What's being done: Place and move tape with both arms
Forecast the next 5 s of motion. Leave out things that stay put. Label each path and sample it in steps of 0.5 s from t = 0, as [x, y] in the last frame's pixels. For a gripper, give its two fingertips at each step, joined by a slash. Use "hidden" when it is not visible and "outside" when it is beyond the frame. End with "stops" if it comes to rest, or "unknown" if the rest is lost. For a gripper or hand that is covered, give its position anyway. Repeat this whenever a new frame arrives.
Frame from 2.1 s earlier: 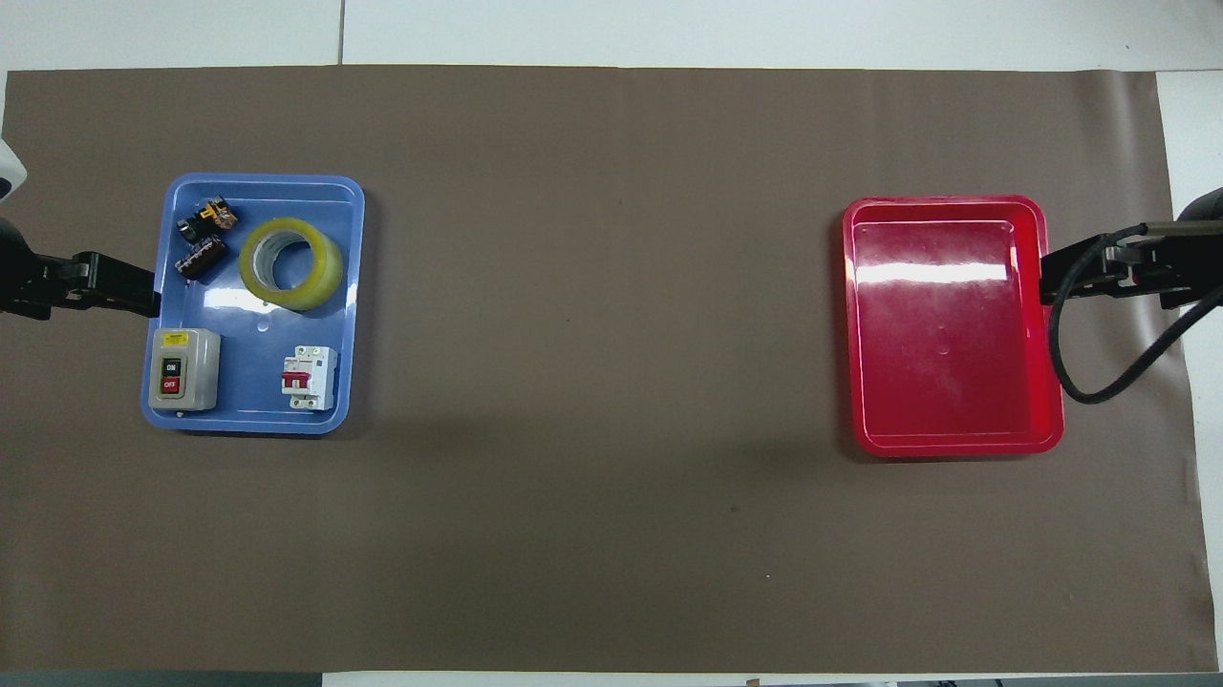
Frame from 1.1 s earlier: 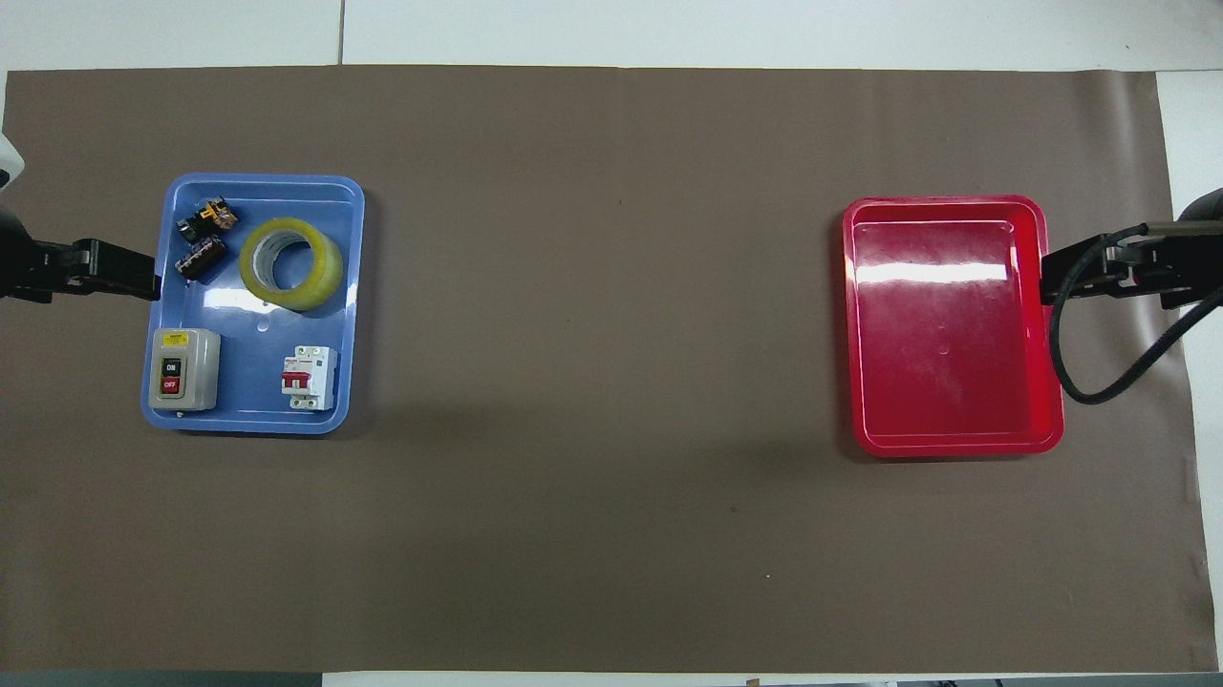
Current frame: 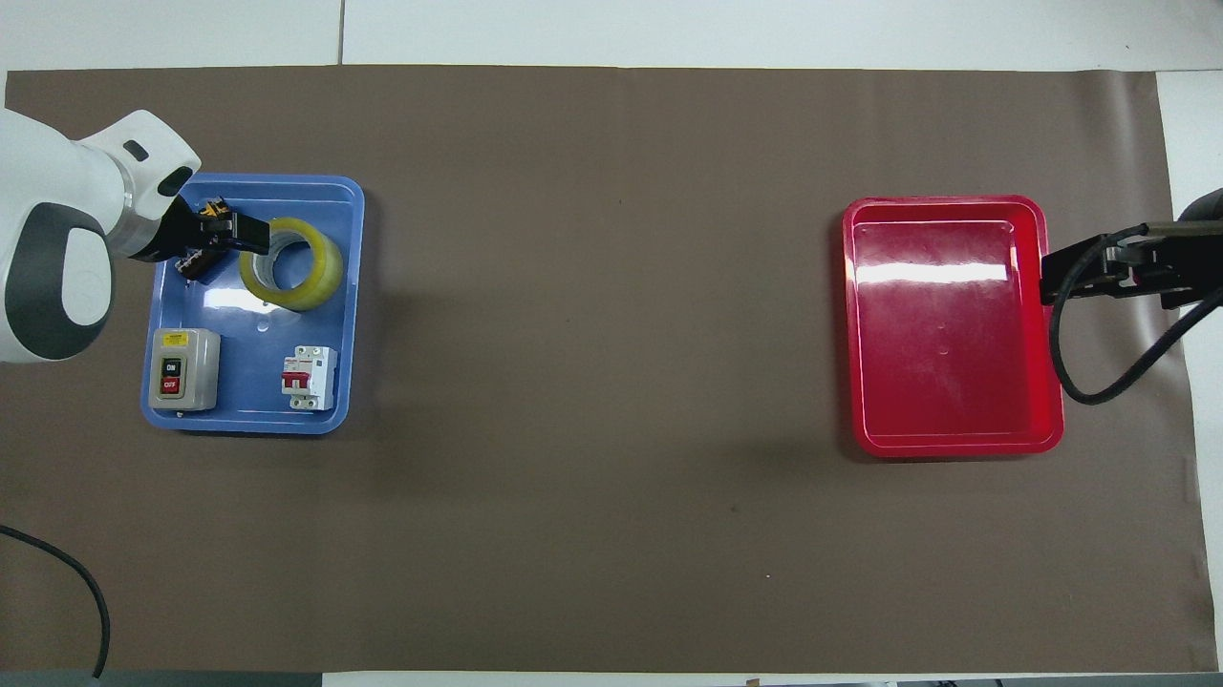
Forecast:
yellow tape roll: [290, 263] [290, 263] [293, 266] [302, 273] [316, 284] [432, 300] [534, 310] [559, 306] stops
robot's left gripper: [259, 240]/[184, 244] [278, 252]/[209, 257] [281, 271]/[237, 274] [265, 272]/[250, 273] [243, 282]/[225, 283] [412, 308]/[395, 311] [502, 313]/[486, 317] [531, 307]/[516, 312] [533, 313]/[517, 318] [526, 282]/[469, 302] [440, 244]/[368, 275]
robot's right gripper: [1166, 293]/[1050, 290] [1166, 293]/[1050, 290] [1166, 293]/[1050, 290] [1166, 293]/[1050, 291] [1166, 293]/[1050, 290] [1166, 293]/[1050, 290] [1166, 293]/[1050, 290] [1170, 293]/[1054, 291] [1170, 289]/[1055, 294] [1160, 299]/[1047, 303] [994, 305]/[894, 312]

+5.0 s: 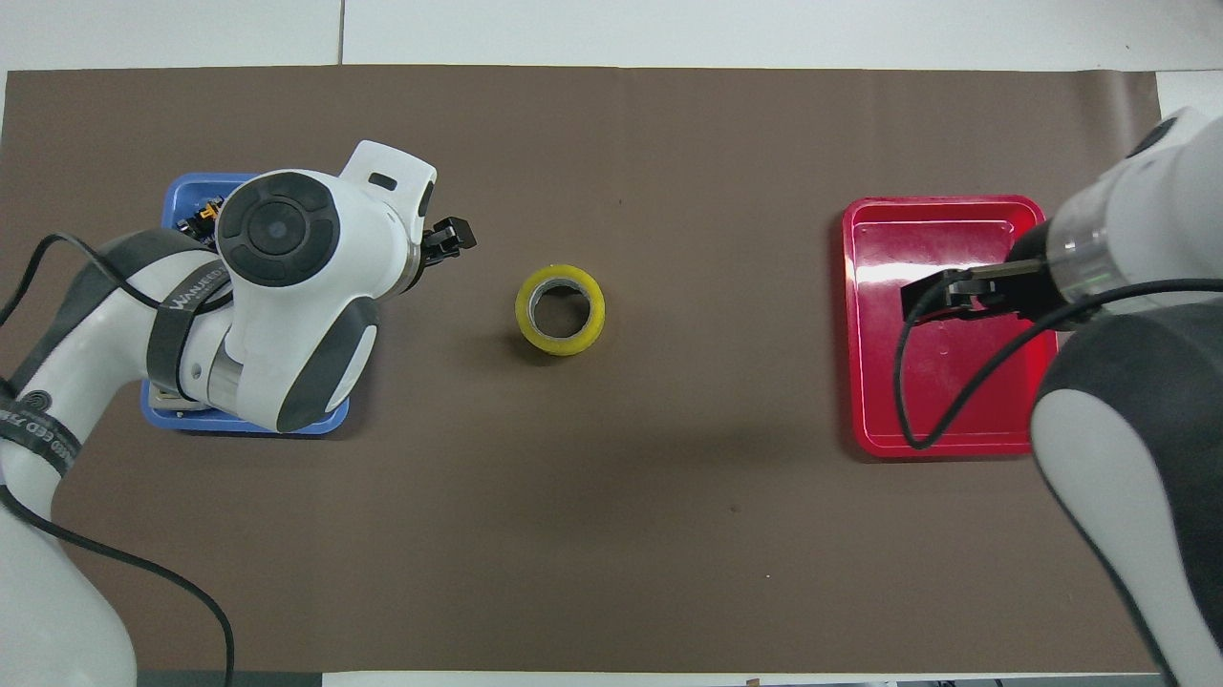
yellow tape roll: [560, 309] [560, 309] [560, 309] [560, 309] [560, 309] [558, 309] [570, 299] [686, 247] [872, 248] [948, 291] [948, 326]
robot's left gripper: [448, 244]/[377, 275] [319, 261]/[237, 282] [194, 280]/[99, 294] [120, 284]/[18, 297] [120, 290]/[19, 304] [131, 299]/[30, 311] [147, 303]/[45, 312] stops
robot's right gripper: [1020, 305]/[918, 312] [752, 296]/[669, 303] [645, 324]/[575, 334] [646, 298]/[578, 309] [631, 305]/[571, 316] [606, 307]/[591, 309] [617, 294]/[601, 296] [721, 246]/[704, 248] [930, 237]/[913, 240] [1003, 287]/[988, 292] [990, 314]/[976, 319]

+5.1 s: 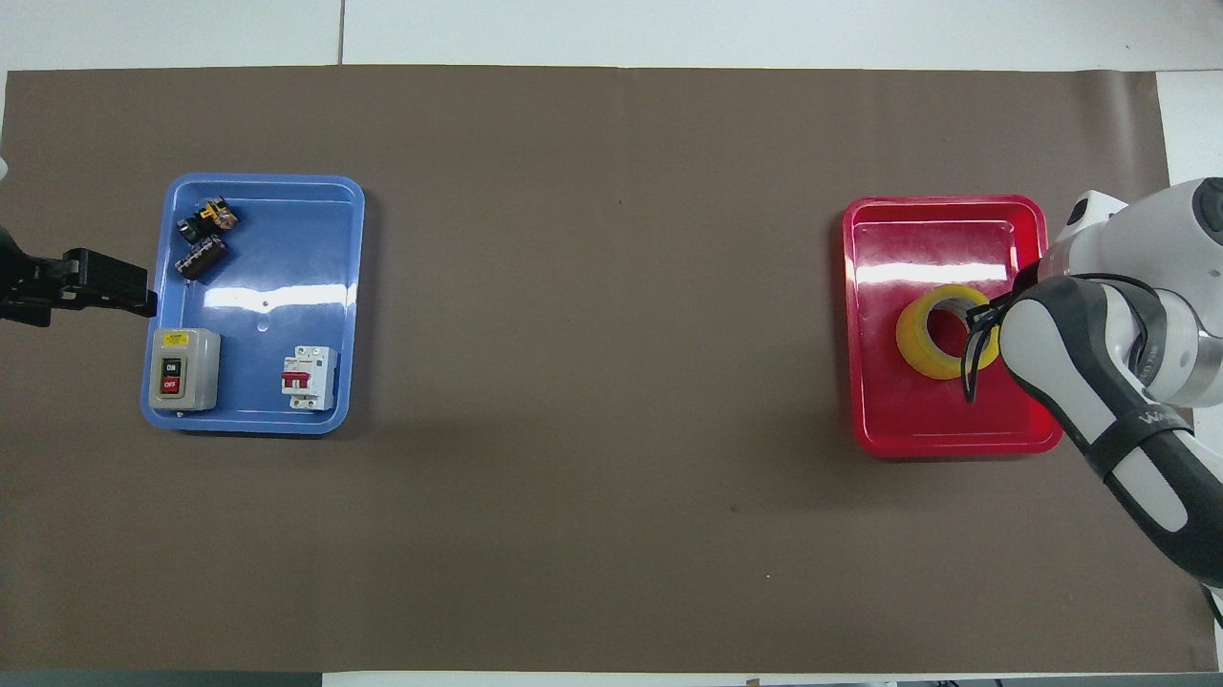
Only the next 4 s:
robot's right gripper: [989, 315]/[975, 320] [1001, 313]/[967, 325] [1035, 256]/[957, 268] [1144, 257]/[1040, 248] [1213, 300]/[1096, 283] [1185, 299]/[1069, 289] stops

